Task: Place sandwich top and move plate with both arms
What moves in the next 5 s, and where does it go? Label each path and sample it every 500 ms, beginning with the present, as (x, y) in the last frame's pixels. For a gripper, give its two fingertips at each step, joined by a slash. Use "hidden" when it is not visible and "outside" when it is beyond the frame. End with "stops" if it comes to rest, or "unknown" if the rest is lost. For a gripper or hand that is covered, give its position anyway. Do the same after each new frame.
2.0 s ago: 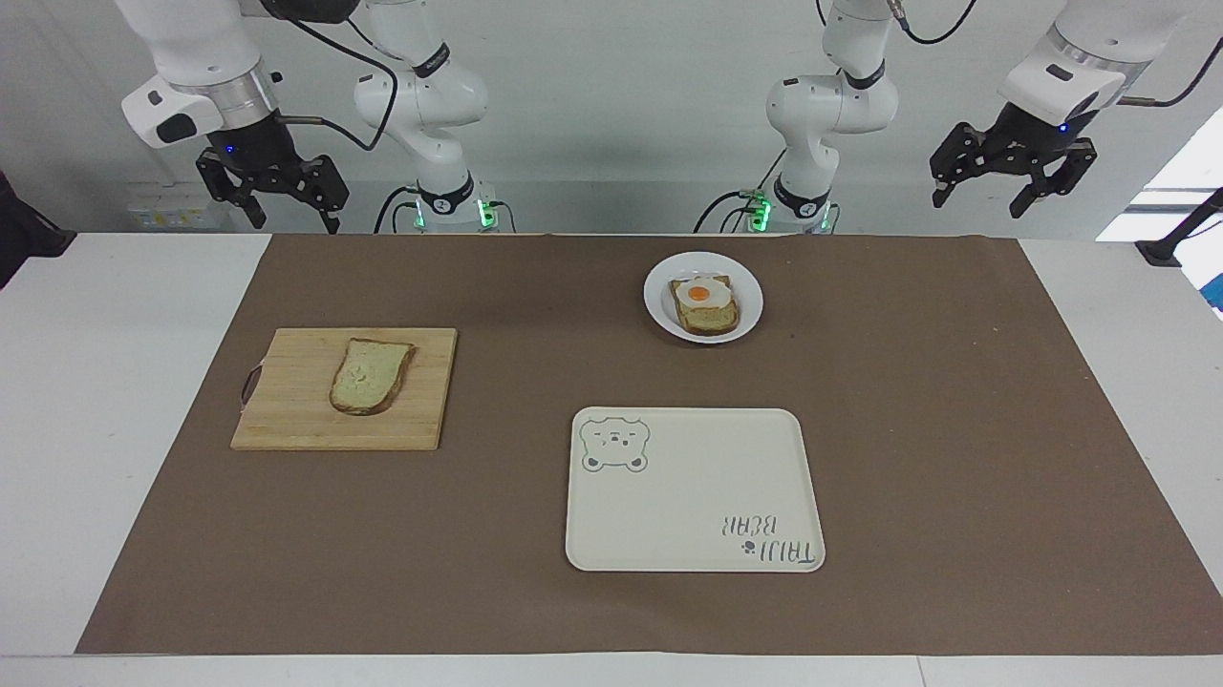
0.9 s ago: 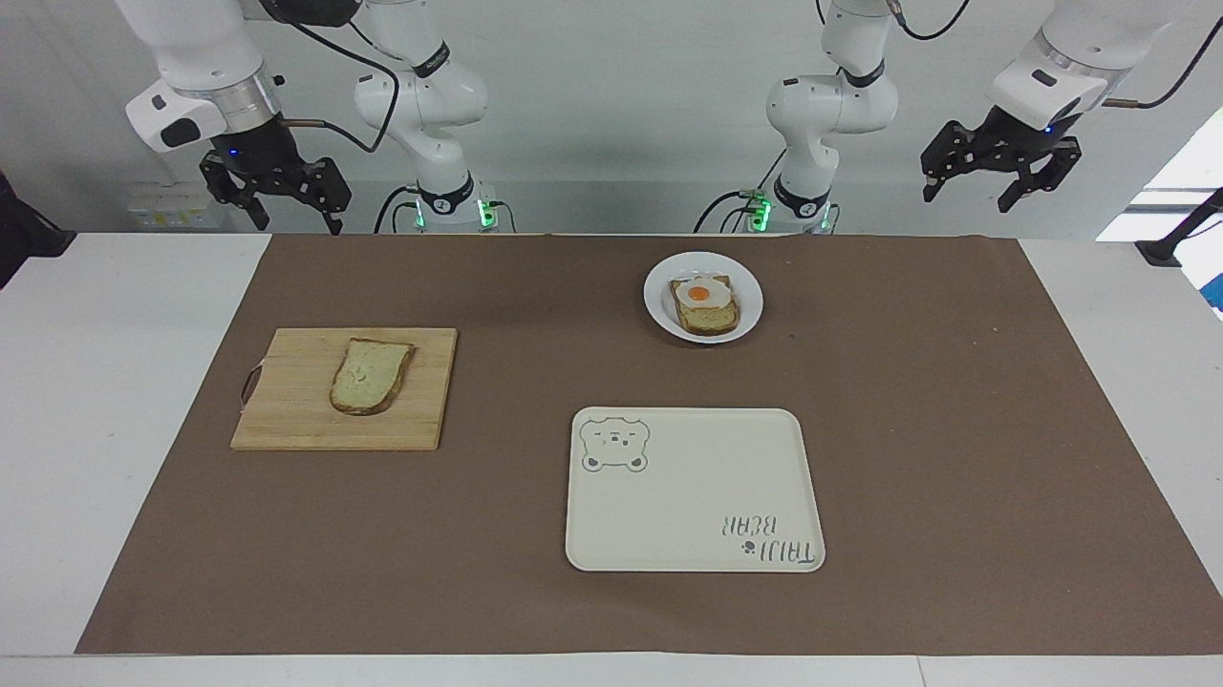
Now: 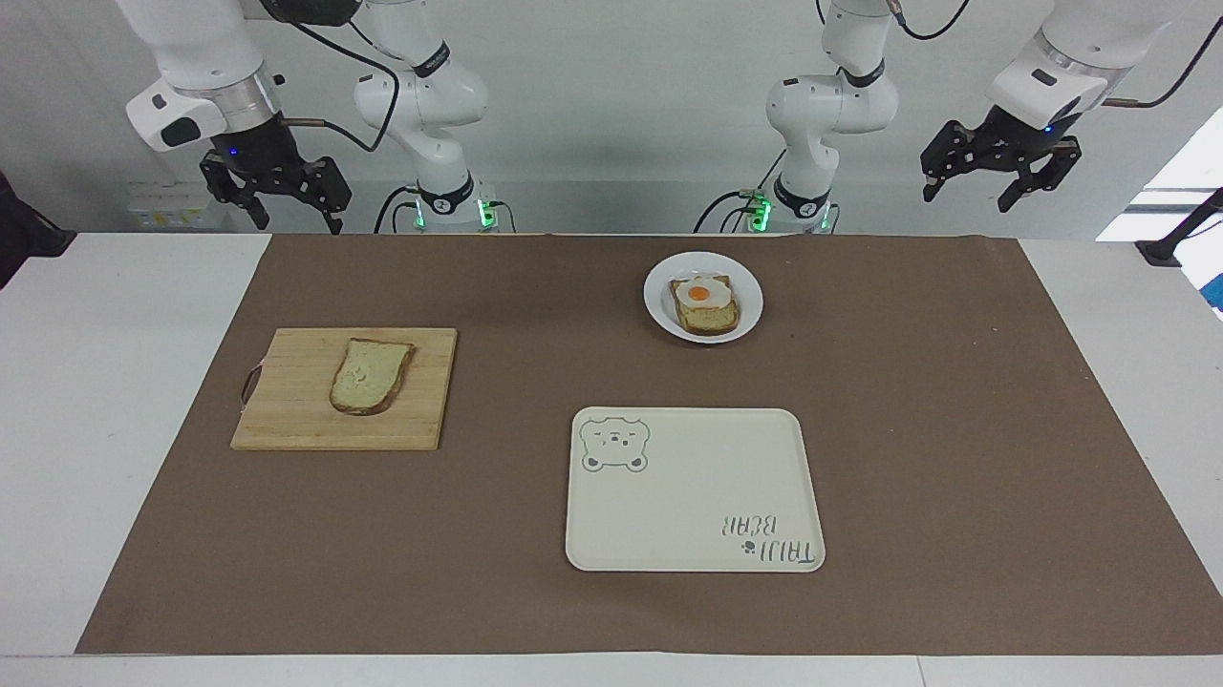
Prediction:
robot's right gripper: (266, 224)/(334, 229) (266, 224)/(334, 229) (266, 224)/(334, 229) (269, 226)/(337, 231) (269, 226)/(337, 231) (269, 225)/(336, 230) (269, 231)/(336, 236) (266, 244)/(332, 250) (257, 303)/(320, 306) (243, 352)/(301, 350) (294, 362)/(344, 359)

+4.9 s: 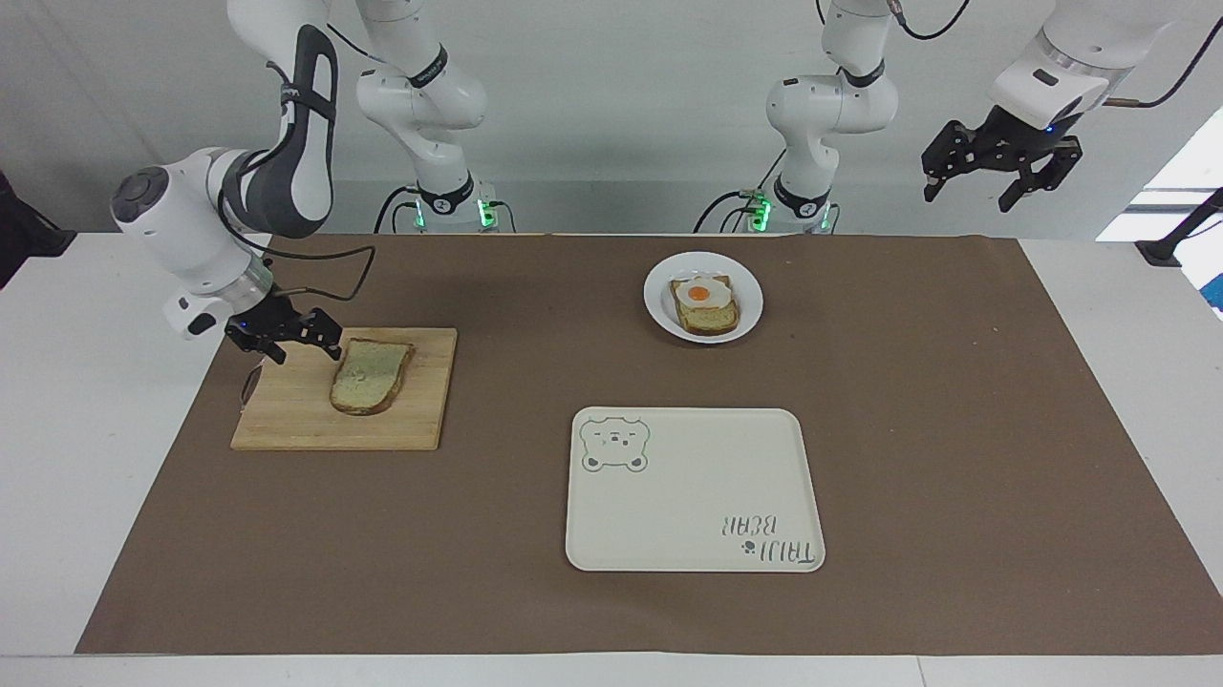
plain bread slice: (371, 376) (371, 376) (371, 376) (369, 376) (366, 375) (353, 363) (337, 342) (350, 310) (416, 317) (480, 328) (538, 323)
robot's right gripper: (284, 360)/(336, 356) (310, 368)/(358, 364) (326, 370)/(361, 368) (342, 372)/(353, 371) (343, 369)/(347, 369) (324, 359)/(329, 358) (308, 335)/(313, 335) (320, 303)/(325, 301) (378, 307)/(383, 305) (459, 326)/(464, 325) (499, 320)/(504, 319)

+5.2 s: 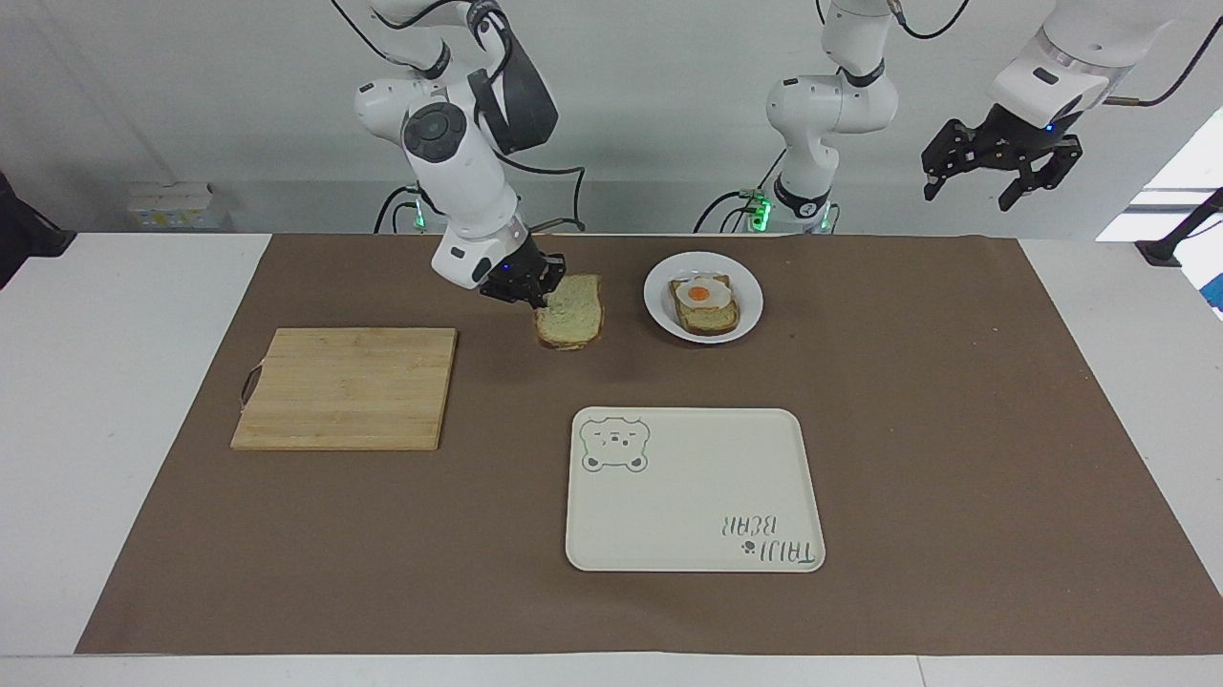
plain bread slice: (568, 311) (628, 298) (685, 302) (711, 304) stops
robot's left gripper: (933, 194)/(1003, 202) (933, 194)/(1003, 202) (933, 194)/(1003, 202) (933, 194)/(1003, 202) (933, 194)/(1003, 202) (933, 194)/(1003, 202) (933, 194)/(1003, 202) (933, 194)/(1003, 202) (914, 193)/(980, 204) (838, 241)/(887, 261) (815, 280)/(845, 303)
robot's right gripper: (538, 307)/(542, 306) (608, 295)/(613, 293) (661, 302)/(666, 301) (688, 297)/(693, 296) (689, 303)/(693, 302) (682, 306)/(694, 302) (654, 317)/(701, 305) (601, 307)/(653, 294) (516, 316)/(571, 308) (414, 309)/(474, 309) (358, 287)/(422, 291)

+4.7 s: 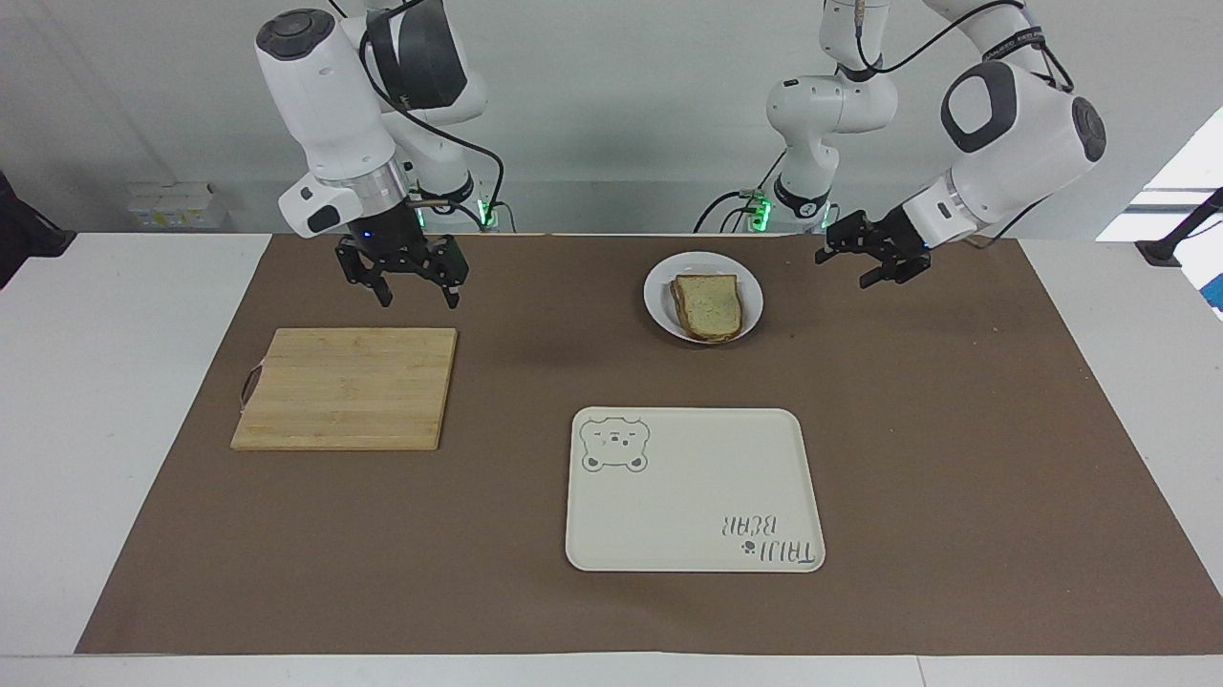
plain bread slice: (709, 305) (709, 305) (709, 305) (709, 305) (709, 305) (707, 307) (714, 319) (724, 358) (732, 440) (717, 482) (699, 482)
white round plate: (703, 298) (703, 298) (703, 298) (703, 298) (703, 298) (701, 298) (708, 309) (715, 347) (720, 427) (709, 466) (689, 463)
toast with fried egg: (705, 305) (705, 305) (705, 305) (705, 305) (705, 305) (703, 306) (710, 318) (719, 356) (726, 437) (713, 477) (693, 474)
robot's left gripper: (821, 259)/(862, 281) (801, 290)/(824, 313) (779, 297)/(791, 314) (764, 295)/(775, 308) (753, 299)/(763, 310) (750, 304)/(752, 306) (754, 306)/(754, 307) (776, 330)/(776, 331) (784, 420)/(785, 421) (775, 456)/(776, 457) (745, 445)/(750, 447)
robot's right gripper: (392, 303)/(453, 304) (348, 274)/(414, 277) (300, 243)/(368, 247) (269, 236)/(336, 238) (239, 227)/(304, 233) (220, 231)/(288, 234) (220, 244)/(292, 246) (249, 245)/(325, 246) (250, 235)/(322, 237) stops

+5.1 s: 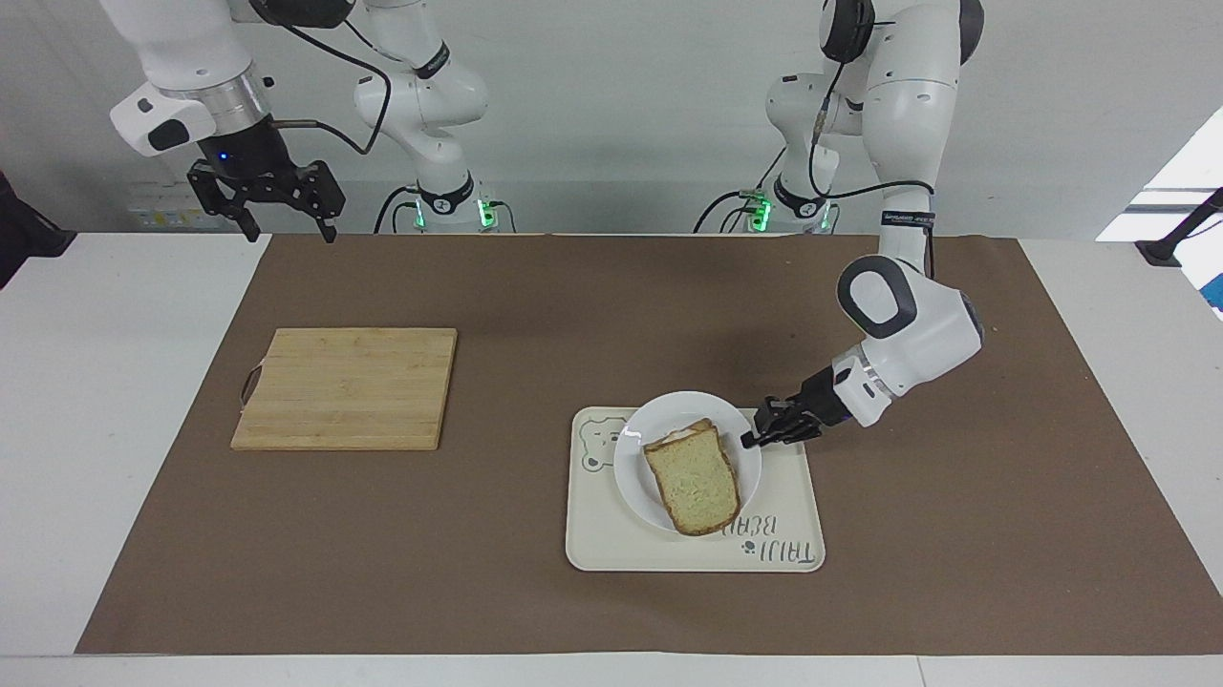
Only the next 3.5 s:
robot's left gripper: (746, 445)/(752, 447) (757, 441)/(789, 453) (816, 442)/(865, 459) (896, 386)/(964, 404) (936, 244)/(1010, 261) (955, 199)/(1030, 213) (951, 184)/(1026, 199) (957, 183)/(1031, 197)

